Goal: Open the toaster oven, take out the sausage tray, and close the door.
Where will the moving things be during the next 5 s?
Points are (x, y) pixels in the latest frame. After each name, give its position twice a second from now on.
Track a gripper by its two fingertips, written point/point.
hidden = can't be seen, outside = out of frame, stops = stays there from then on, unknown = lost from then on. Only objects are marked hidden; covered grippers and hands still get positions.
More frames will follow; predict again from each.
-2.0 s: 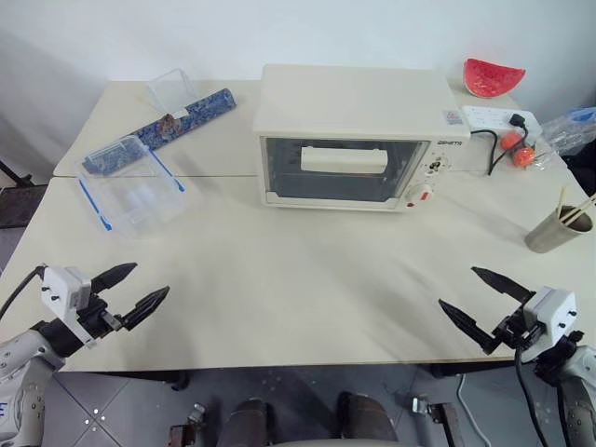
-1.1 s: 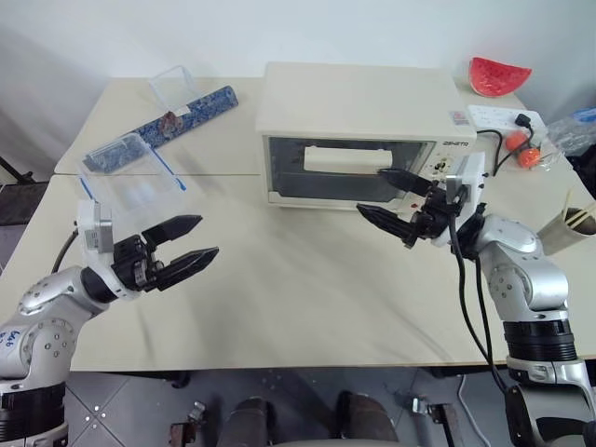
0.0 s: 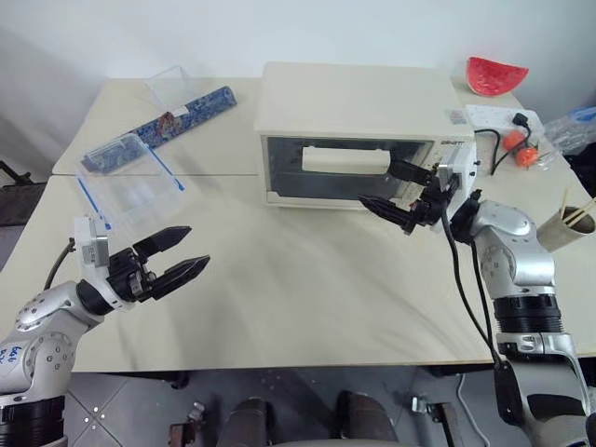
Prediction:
glass oven door with white handle: (343, 172) (339, 198) (344, 205) (339, 226) (336, 238) (332, 239) (330, 239) (328, 240) (326, 240) (326, 240) (331, 239)
metal baking tray: (335, 156) (332, 156) (337, 156) (337, 156) (336, 155) (333, 155) (330, 155) (327, 156) (325, 158) (326, 169) (334, 201)
red sausage: (349, 164) (346, 164) (352, 165) (352, 165) (351, 165) (348, 164) (345, 164) (343, 166) (341, 167) (342, 180) (351, 218)
left gripper: (192, 227)/(210, 257) (196, 212)/(214, 244) (255, 168)/(259, 173) (278, 203)/(281, 208) (284, 225)/(288, 231) (247, 224)/(259, 238) (217, 222)/(237, 242) (218, 217)/(238, 237) (220, 212)/(239, 232) (222, 206)/(240, 227) (223, 208)/(240, 229)
right gripper: (380, 165)/(359, 197) (369, 208)/(352, 250) (371, 223)/(349, 268) (441, 247)/(410, 284) (469, 230)/(434, 262) (390, 194)/(378, 215) (325, 166)/(331, 177) (325, 169)/(330, 178) (326, 171)/(329, 178) (327, 184)/(330, 190) (336, 223)/(337, 231)

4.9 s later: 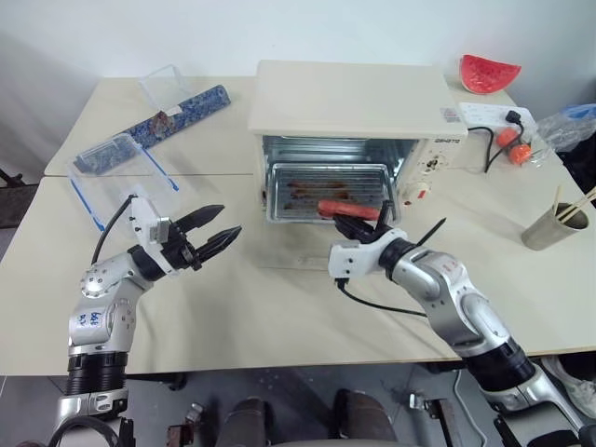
glass oven door with white handle: (330, 239) (336, 238) (336, 238) (336, 238) (336, 238) (334, 239) (332, 239) (332, 239) (338, 214) (347, 172) (347, 172)
metal baking tray: (332, 193) (344, 234) (331, 232) (319, 231) (316, 233) (270, 240) (190, 249) (148, 238) (146, 241) (199, 253) (316, 289)
red sausage: (348, 210) (363, 248) (354, 245) (346, 243) (342, 243) (300, 245) (231, 246) (192, 227) (189, 232) (242, 255) (355, 326)
left gripper: (224, 206)/(241, 227) (218, 216)/(233, 237) (251, 218)/(256, 233) (284, 220)/(279, 229) (283, 230)/(279, 236) (236, 241)/(233, 248) (163, 260)/(161, 267) (128, 255)/(127, 262) (125, 257)/(125, 264) (175, 261)/(172, 268) (281, 277)/(277, 283)
right gripper: (332, 215)/(334, 223) (348, 255)/(350, 263) (339, 253)/(342, 261) (331, 251)/(333, 260) (327, 250)/(329, 264) (370, 253)/(356, 292) (424, 256)/(412, 279) (408, 258)/(408, 264) (409, 224)/(410, 229) (424, 193)/(423, 197) (453, 271)/(437, 314)

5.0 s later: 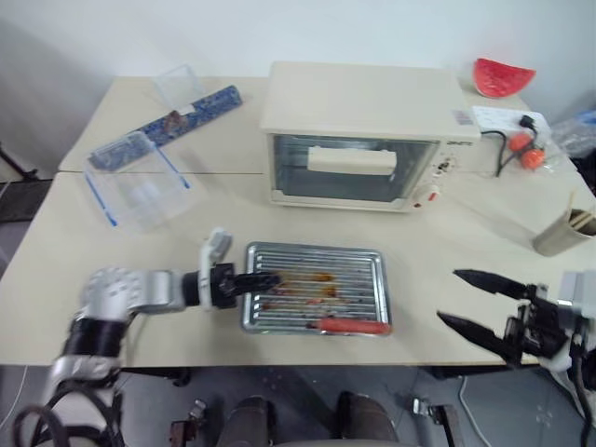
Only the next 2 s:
glass oven door with white handle: (347, 172) (366, 173) (361, 173) (354, 173) (351, 172)
metal baking tray: (316, 289) (360, 265) (355, 271) (350, 273) (348, 274)
red sausage: (355, 326) (435, 293) (448, 290) (454, 284) (454, 281)
left gripper: (281, 277)/(277, 283) (328, 255)/(324, 260) (330, 259)/(326, 263) (273, 253)/(279, 269) (209, 249)/(223, 276)
right gripper: (453, 271)/(437, 314) (462, 289)/(445, 337) (467, 289)/(448, 336) (467, 287)/(448, 333) (465, 287)/(445, 332)

